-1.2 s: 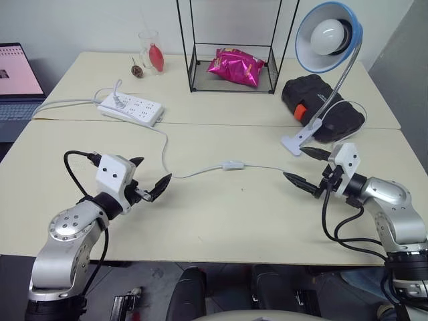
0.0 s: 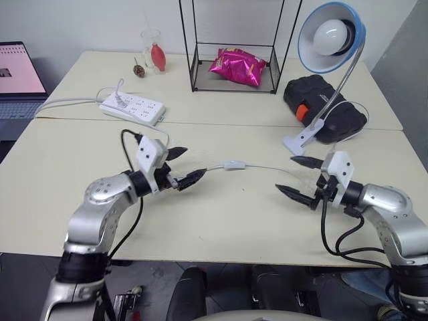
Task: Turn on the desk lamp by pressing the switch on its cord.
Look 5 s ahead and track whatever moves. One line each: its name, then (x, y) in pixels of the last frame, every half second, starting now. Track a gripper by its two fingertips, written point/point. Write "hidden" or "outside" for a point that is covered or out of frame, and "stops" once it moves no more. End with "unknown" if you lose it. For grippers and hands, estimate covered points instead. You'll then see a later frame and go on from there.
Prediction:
white inline cord switch: (233, 165) (233, 165) (233, 165) (237, 167) (244, 163) (245, 158) (244, 157) (243, 156) (243, 155) (242, 160) (237, 174)
left gripper: (188, 148)/(207, 169) (209, 153)/(224, 171) (226, 160)/(237, 176) (231, 164)/(236, 173) (238, 160)/(242, 169) (239, 157)/(243, 166) (238, 156)/(245, 165) (237, 156)/(243, 164) (237, 155)/(243, 164) (235, 160)/(241, 169) (230, 171)/(235, 181)
right gripper: (290, 158)/(275, 185) (285, 166)/(270, 193) (284, 172)/(268, 199) (282, 175)/(265, 200) (270, 178)/(255, 194) (239, 159)/(242, 167) (241, 149)/(246, 160) (239, 151)/(244, 160) (239, 154)/(243, 161) (249, 155)/(248, 168) (273, 158)/(259, 182)

